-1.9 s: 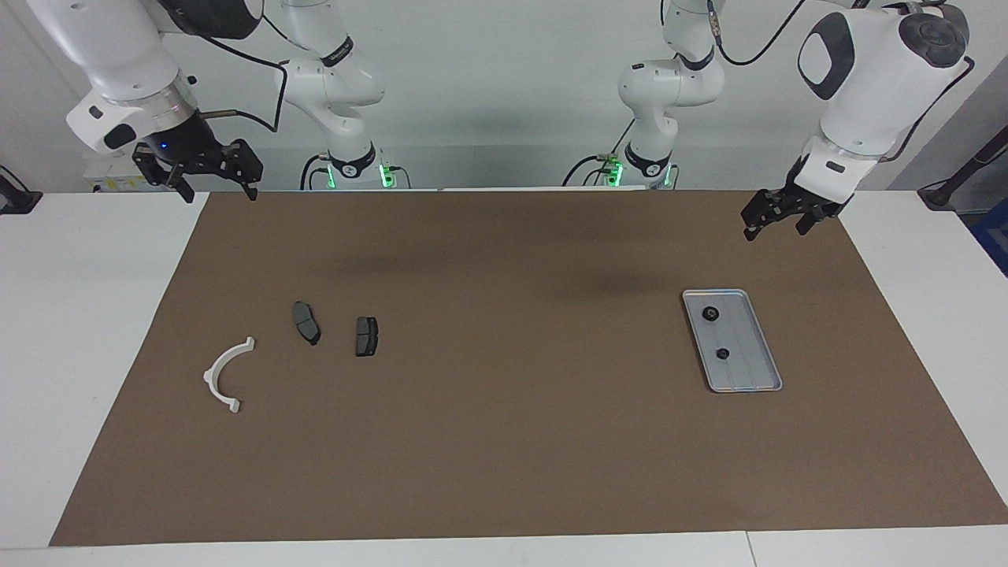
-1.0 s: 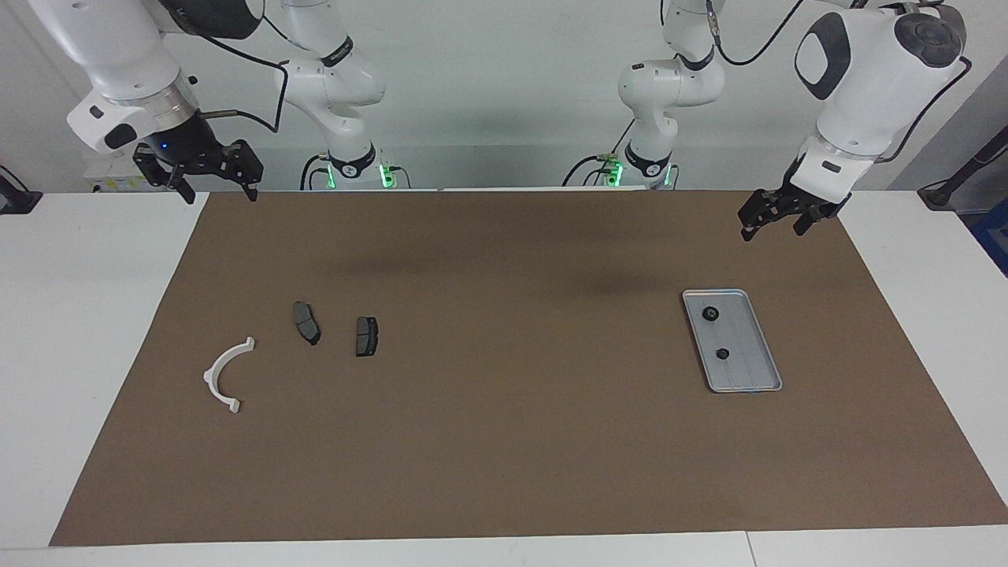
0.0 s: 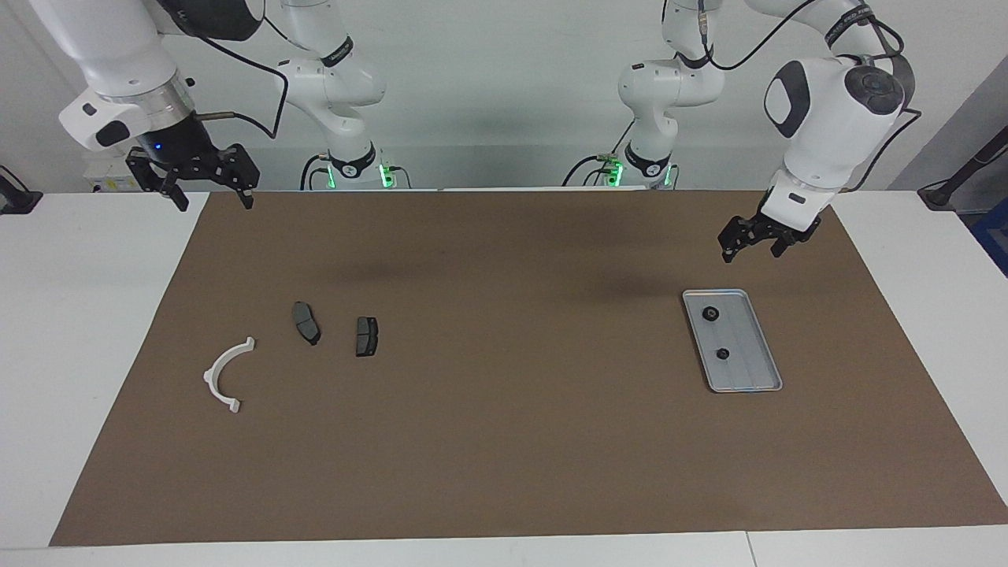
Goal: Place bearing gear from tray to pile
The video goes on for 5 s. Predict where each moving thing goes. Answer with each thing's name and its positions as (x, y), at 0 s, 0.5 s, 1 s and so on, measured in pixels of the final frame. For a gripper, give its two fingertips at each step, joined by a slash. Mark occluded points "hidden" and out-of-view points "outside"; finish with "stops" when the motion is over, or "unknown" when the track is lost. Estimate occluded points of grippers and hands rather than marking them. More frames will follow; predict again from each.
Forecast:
larger black bearing gear: (710, 313) (710, 313) (710, 313) (710, 313) (710, 313) (710, 313) (710, 313) (696, 316) (680, 318) (653, 320) (543, 325)
robot's left gripper: (729, 259)/(775, 254) (712, 286)/(750, 281) (716, 304)/(748, 298) (711, 315)/(738, 310) (704, 320)/(731, 315) (703, 320)/(730, 316) (700, 319)/(727, 314) (700, 317)/(722, 313) (702, 315)/(716, 312) (647, 322)/(661, 317) (536, 323)/(550, 317)

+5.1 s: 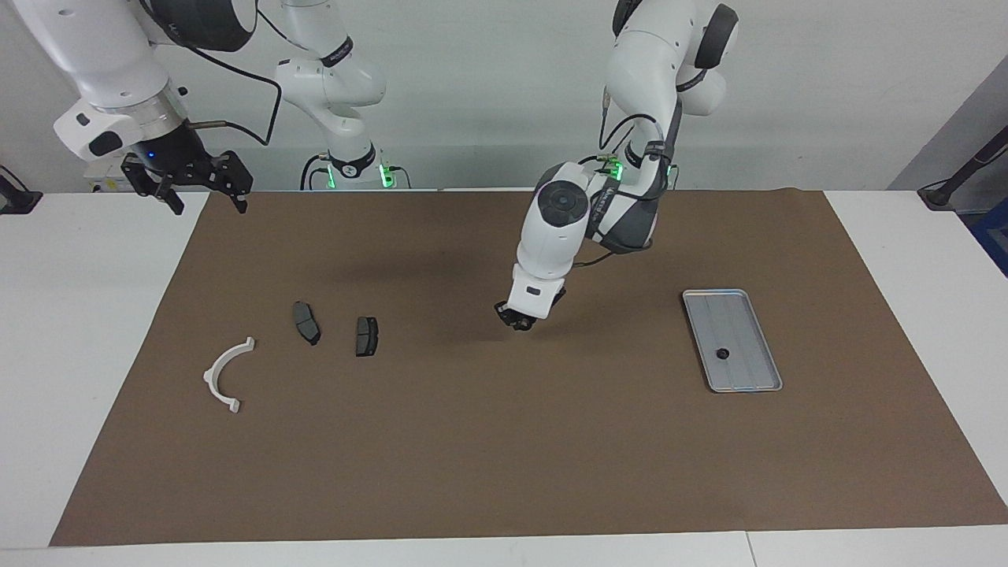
larger black bearing gear: (518, 326) (495, 335) stops
robot's left gripper: (517, 327)/(531, 321) (488, 340)/(502, 334) (490, 340)/(504, 334) (488, 340)/(502, 334) (488, 347)/(516, 333) (548, 351)/(585, 331) (637, 358)/(675, 343) (700, 358)/(736, 352) (705, 359)/(738, 354) (710, 355)/(734, 351) (712, 354)/(732, 351)
robot's right gripper: (182, 210)/(241, 209) (182, 215)/(241, 214) (182, 215)/(241, 214) (185, 217)/(243, 216) (185, 224)/(244, 223) (187, 245)/(246, 243) (246, 302)/(302, 300) (371, 316)/(422, 320) (451, 320)/(498, 325) (464, 335)/(508, 340) (474, 329)/(517, 333)

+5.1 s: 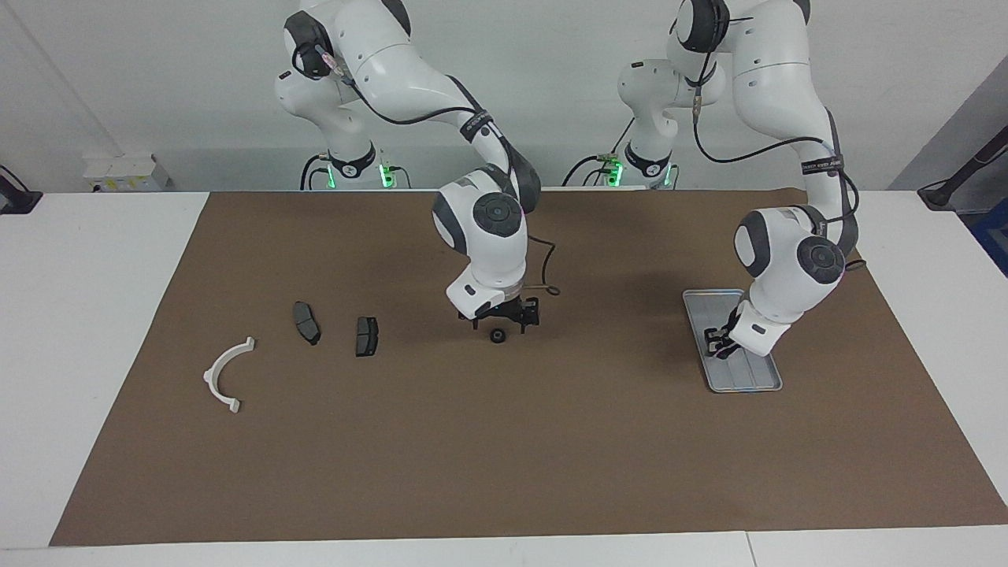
larger black bearing gear: (498, 335) (498, 335) (498, 335) (498, 335) (498, 335) (491, 334) (387, 338) (261, 369) (270, 378) (276, 378) (281, 379)
smaller black bearing gear: (723, 353) (723, 353) (721, 353) (711, 353) (689, 350) (652, 341) (579, 319) (495, 309) (494, 326) stops
robot's left gripper: (713, 354)/(730, 351) (716, 353)/(727, 352) (716, 354)/(727, 353) (704, 355)/(714, 353) (684, 350)/(695, 347) (650, 343)/(660, 340) (576, 320)/(586, 316) (494, 310)/(503, 305) (489, 331)/(497, 325) stops
robot's right gripper: (477, 327)/(520, 331) (477, 329)/(518, 333) (478, 328)/(519, 332) (479, 330)/(518, 333) (487, 333)/(508, 335) (484, 333)/(500, 334) (378, 335)/(396, 335) (253, 367)/(272, 362) (264, 378)/(282, 373) (267, 375)/(284, 370) (273, 381)/(290, 375)

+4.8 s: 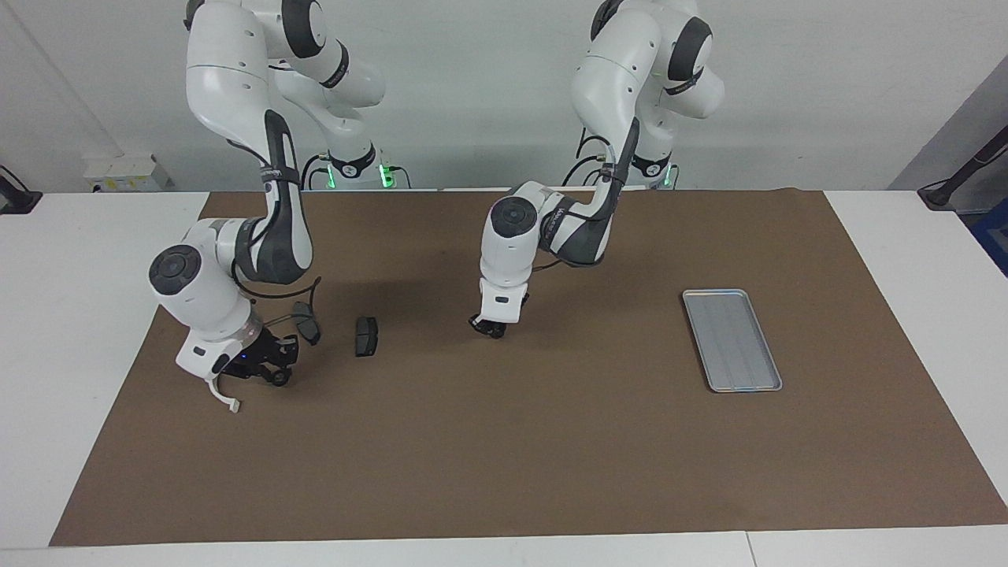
robot's left gripper: (490, 336)/(498, 330) (491, 336)/(499, 330) (489, 338)/(502, 328) (506, 341)/(527, 324) (621, 321)/(653, 294) (706, 270)/(743, 249) (748, 212)/(789, 200) stops
robot's right gripper: (271, 378)/(287, 373) (273, 381)/(290, 375) (262, 376)/(298, 365) (263, 376)/(303, 364) (296, 368)/(338, 357) (401, 346)/(442, 341) (461, 342)/(499, 340) (482, 335)/(519, 333) stops

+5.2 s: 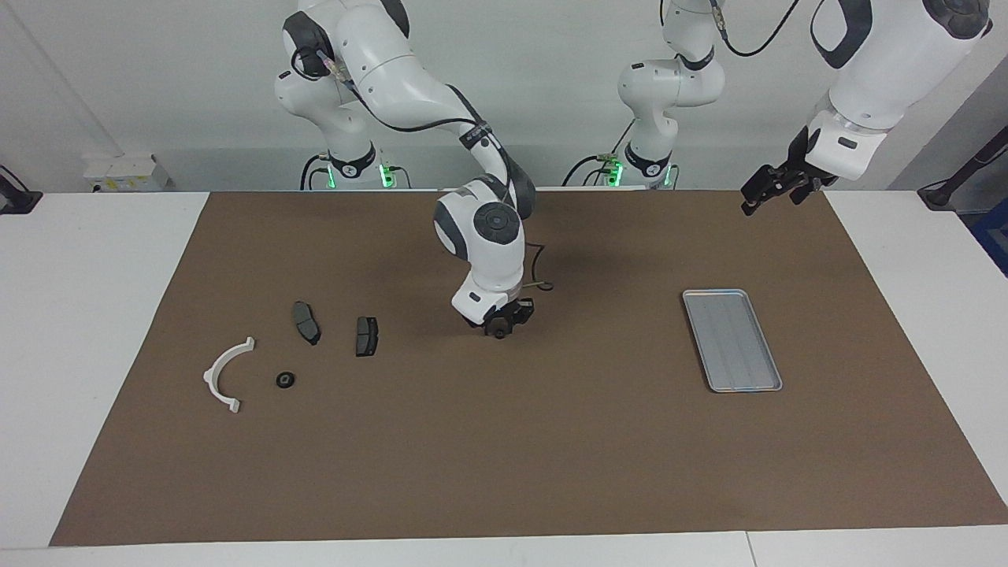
smaller black bearing gear: (499, 334) (494, 334) (453, 338) (352, 356) (317, 370) stops
robot's right gripper: (487, 333)/(509, 331) (492, 332)/(503, 332) (459, 334)/(471, 333) (335, 357)/(348, 354) (309, 372)/(321, 369) (313, 372)/(325, 368) (315, 370)/(326, 367) (313, 370)/(323, 366) (303, 372)/(330, 362) (298, 351)/(345, 340) (208, 276)/(270, 268)

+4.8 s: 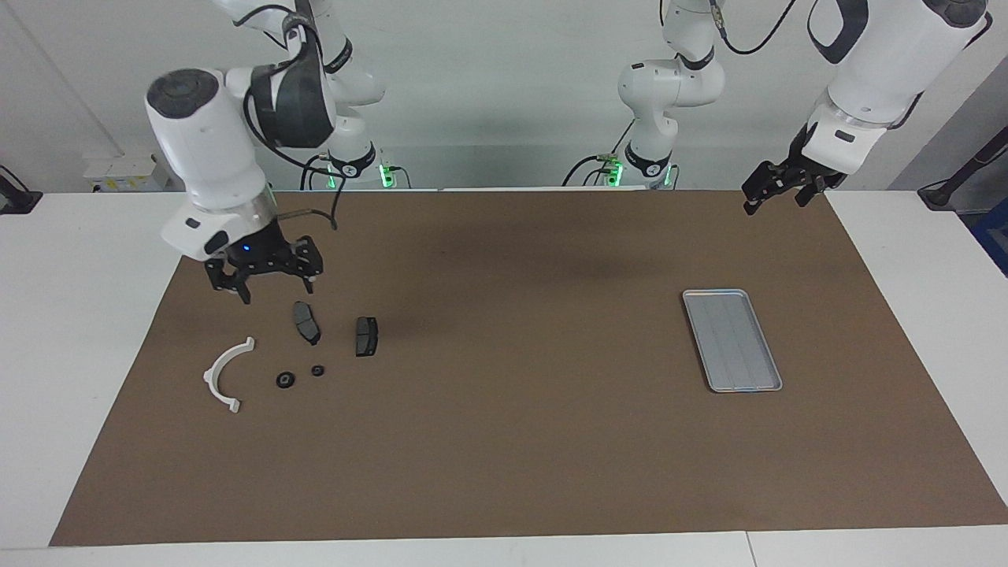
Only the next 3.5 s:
robot's right gripper: (249, 299)/(307, 290) (176, 247)/(241, 242) (199, 197)/(258, 196) (201, 197)/(259, 196) (209, 210)/(266, 209) stops

